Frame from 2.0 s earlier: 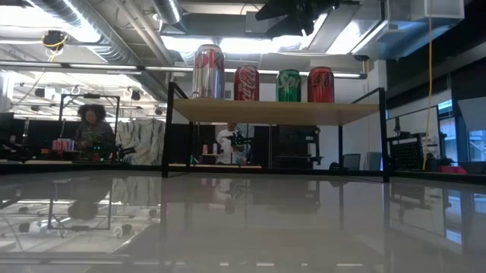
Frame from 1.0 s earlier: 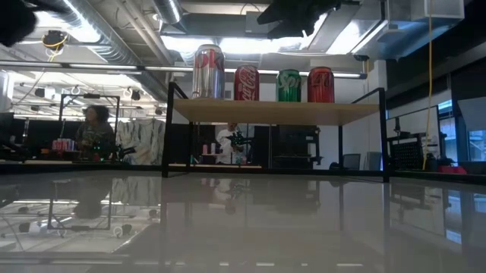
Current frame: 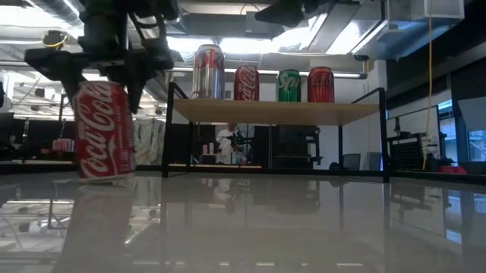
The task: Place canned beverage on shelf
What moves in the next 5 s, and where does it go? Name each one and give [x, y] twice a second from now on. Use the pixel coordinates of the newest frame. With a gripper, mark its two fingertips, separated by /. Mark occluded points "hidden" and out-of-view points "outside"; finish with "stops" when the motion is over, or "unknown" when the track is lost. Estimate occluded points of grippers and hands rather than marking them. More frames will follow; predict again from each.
red Coca-Cola can with white lettering: [104, 132] [107, 133] [109, 133] [118, 134] stops
robot's left gripper: [82, 117]/[127, 112] [85, 118]/[134, 111] [89, 118]/[139, 110] [102, 120]/[148, 108] [103, 121]/[149, 109] [104, 122]/[154, 106] [116, 122]/[151, 102] [124, 100]/[143, 70] [131, 95]/[128, 70] [131, 100]/[120, 82] [128, 120]/[115, 111]
robot's right gripper: outside/[256, 18] outside/[256, 18] outside/[256, 18] outside/[256, 18] outside/[256, 18] outside/[256, 18] outside/[256, 18] [267, 3]/[259, 25] stops

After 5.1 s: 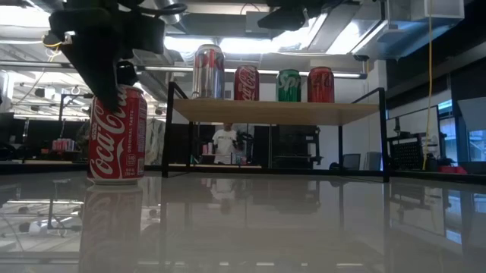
red Coca-Cola can with white lettering: [118, 134] [118, 134] [127, 121] [170, 78] [213, 34] [221, 29] [228, 23] [232, 21] [234, 20] [259, 5] hidden
robot's left gripper: [128, 121]/[115, 113] [126, 121]/[116, 113] [131, 112]/[126, 101] [180, 60]/[183, 40] [203, 31]/[209, 8] [211, 24]/outside [219, 15]/outside [219, 15]/outside [217, 8]/outside outside outside
robot's right gripper: [267, 4]/[259, 25] [267, 1]/[259, 25] [280, 10]/[268, 38] outside/[266, 29] outside/[233, 26] outside/[221, 35] [222, 4]/[221, 36] [223, 7]/[221, 33] [225, 4]/[222, 31] outside/[236, 12] outside

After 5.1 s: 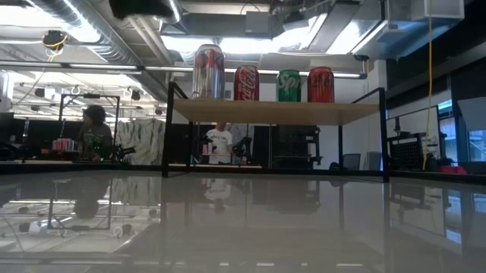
red Coca-Cola can with white lettering: hidden [279, 23] [265, 47] [261, 53] [260, 53] [257, 56] [249, 67] [248, 71] stops
robot's left gripper: [174, 11]/outside [190, 33]/outside [195, 37]/[200, 3] stops
robot's right gripper: outside [273, 9]/[273, 27] [253, 38]/[257, 51] [250, 49]/[256, 61] [251, 50]/[257, 64] [249, 51]/[257, 64] [237, 63]/[248, 74] [235, 72]/[247, 82] [235, 74]/[247, 84] [234, 79]/[248, 89] [237, 72]/[251, 83]

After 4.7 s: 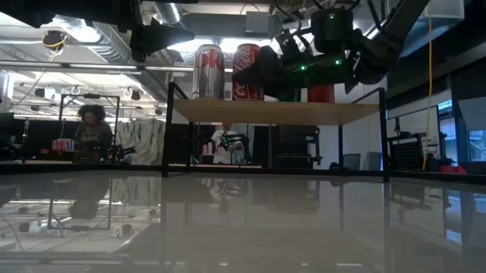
robot's right gripper: [234, 79]/[248, 88] [240, 66]/[253, 76] [242, 60]/[254, 71] [241, 62]/[253, 73] [242, 64]/[251, 73] [244, 67]/[252, 75] [246, 68]/[251, 77] stops

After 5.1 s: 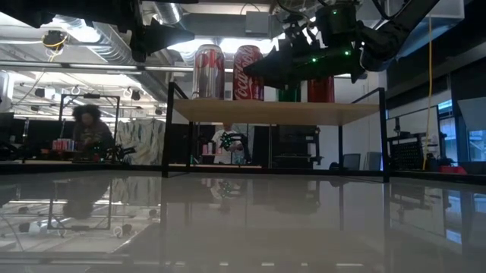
robot's left gripper: [196, 36]/[200, 1] [196, 36]/[200, 1] [196, 36]/[200, 1] [196, 36]/[200, 1] [196, 36]/[200, 1] [209, 32]/outside [248, 26]/outside [258, 27]/outside stops
robot's right gripper: [245, 71]/[253, 80] [245, 71]/[253, 80] [244, 70]/[252, 80] [246, 61]/[254, 73] [268, 49]/[273, 62] outside/[298, 16] outside outside outside outside outside

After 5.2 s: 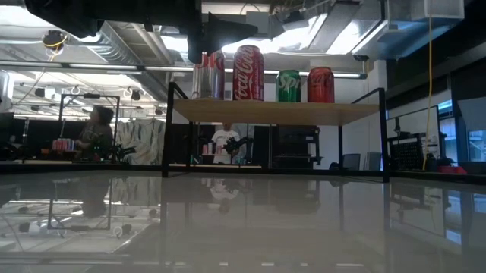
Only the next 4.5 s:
red Coke Zero can: hidden hidden hidden hidden hidden hidden hidden hidden [484, 118] [437, 73]
robot's right gripper: outside outside outside outside outside outside outside outside outside [459, 42]/[439, 64]

